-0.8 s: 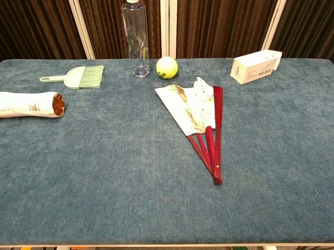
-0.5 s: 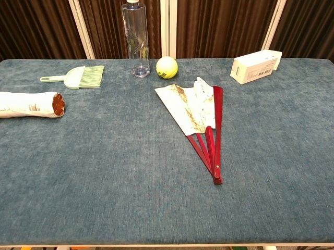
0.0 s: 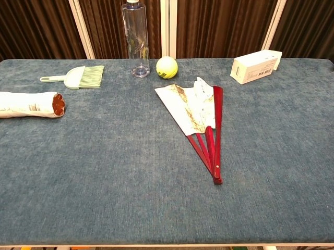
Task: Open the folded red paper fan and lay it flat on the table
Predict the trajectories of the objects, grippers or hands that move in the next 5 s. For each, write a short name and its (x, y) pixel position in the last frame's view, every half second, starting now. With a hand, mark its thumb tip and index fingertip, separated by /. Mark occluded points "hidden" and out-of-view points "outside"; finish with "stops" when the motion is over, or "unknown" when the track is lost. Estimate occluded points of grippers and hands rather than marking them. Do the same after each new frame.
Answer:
red and white paper folding fan: (197, 119) (197, 119) (192, 118) (187, 117) (180, 109) (166, 84) (152, 54) (141, 33) (130, 35) (128, 37) (134, 34)
left robot hand: outside outside outside outside outside (42, 74)/(58, 35) (73, 75)/(84, 38) (120, 72)/(117, 41) (123, 57)/(109, 46) (112, 55)/(95, 47) (88, 57)/(74, 43)
right robot hand: outside (243, 127)/(226, 104) (216, 127)/(202, 108) (205, 124)/(194, 115) (191, 110)/(183, 106) (174, 76)/(166, 64) (153, 33)/(150, 24) (129, 1)/(133, 0) (116, 2)/(120, 0) (122, 2)/(128, 0) (150, 1)/(158, 0)

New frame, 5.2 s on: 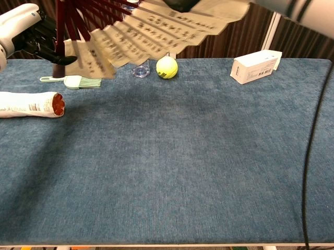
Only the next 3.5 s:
red and white paper folding fan: (138, 31) (168, 34) (175, 49) (180, 96) (184, 109) (185, 120) (187, 127) (187, 127)
left robot hand: (76, 59)/(65, 41) (68, 58)/(59, 42) (81, 66)/(77, 54) (92, 97)/(101, 48) (94, 109)/(114, 52) (84, 119)/(110, 63) (65, 104)/(89, 49) outside
right robot hand: (165, 0)/(175, 0) (211, 10)/(222, 0) (256, 37)/(247, 25) (262, 103)/(233, 48) (284, 119)/(250, 60) (306, 120)/(272, 58) (328, 111)/(296, 46) outside

